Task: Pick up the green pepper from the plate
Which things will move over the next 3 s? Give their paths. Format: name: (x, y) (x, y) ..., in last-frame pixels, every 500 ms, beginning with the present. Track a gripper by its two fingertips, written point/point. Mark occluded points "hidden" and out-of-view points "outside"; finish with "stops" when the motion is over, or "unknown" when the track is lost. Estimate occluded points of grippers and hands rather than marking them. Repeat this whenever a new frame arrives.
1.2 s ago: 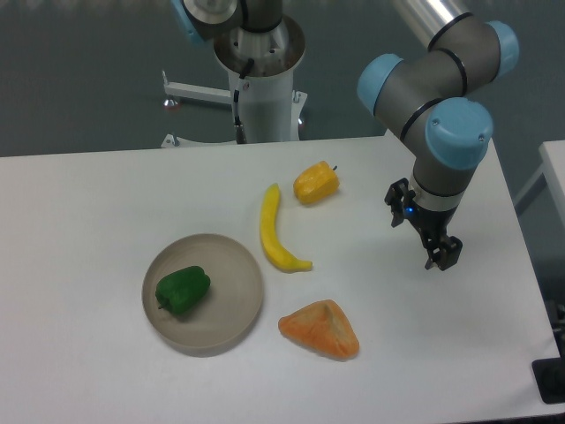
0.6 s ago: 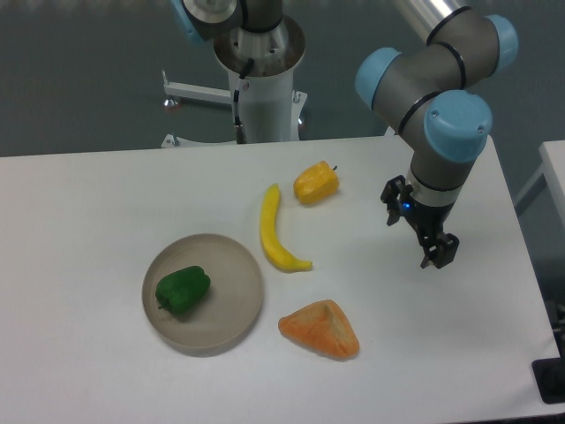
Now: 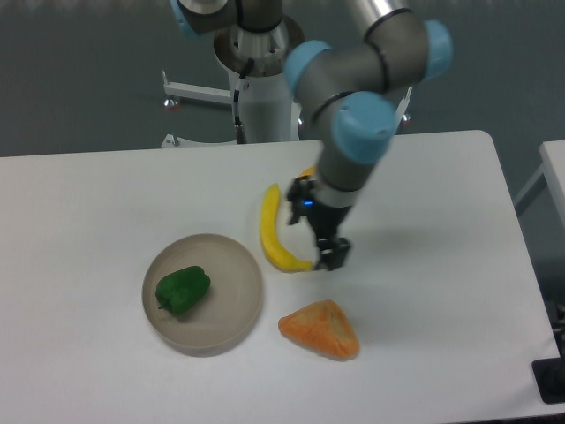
green pepper: (183, 290) (183, 290) (206, 284) (235, 278) (264, 271) (319, 246) (367, 222)
gripper: (320, 266)/(296, 225) (220, 279)/(190, 242) (201, 308)/(166, 278) (183, 300)/(180, 297) (246, 285)/(243, 283) (345, 234)/(342, 231) (381, 225)/(379, 222)

